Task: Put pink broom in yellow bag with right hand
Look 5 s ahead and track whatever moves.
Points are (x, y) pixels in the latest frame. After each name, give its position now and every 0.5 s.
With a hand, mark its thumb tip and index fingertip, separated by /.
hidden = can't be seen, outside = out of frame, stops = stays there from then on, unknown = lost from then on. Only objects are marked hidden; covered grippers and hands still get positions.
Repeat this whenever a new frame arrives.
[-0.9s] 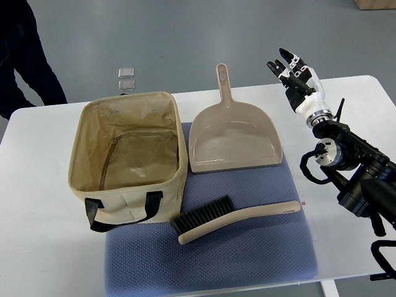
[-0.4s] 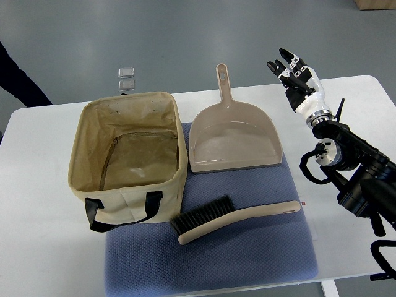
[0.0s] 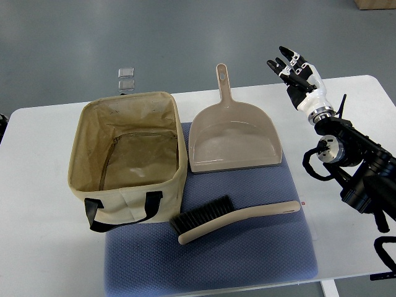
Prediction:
white and black robot hand: (280, 75)/(268, 61) (254, 48)/(262, 23) (253, 96)/(244, 75) (251, 144)/(225, 128) (273, 192)/(246, 179) (276, 213)/(250, 198) (278, 216)/(253, 200) (277, 217)/(253, 201) (271, 215)/(251, 203) (265, 209)/(251, 203) (262, 200)/(250, 195)

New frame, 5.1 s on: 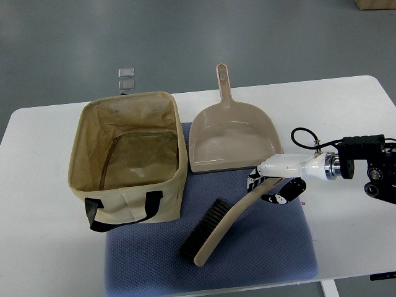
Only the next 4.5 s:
pink hand broom with black bristles: (228, 218) (244, 183) (263, 123) (261, 69) (184, 69) (165, 105) (146, 141) (137, 146) stops
white and black robot hand: (262, 197)/(250, 192) (278, 161)/(265, 156) (301, 106)/(288, 100) (302, 53)/(288, 45) (224, 51)/(211, 43) (206, 84)/(190, 72) (188, 116)/(170, 102) (193, 103)/(176, 80) (237, 68)/(241, 45) (280, 73)/(274, 55)

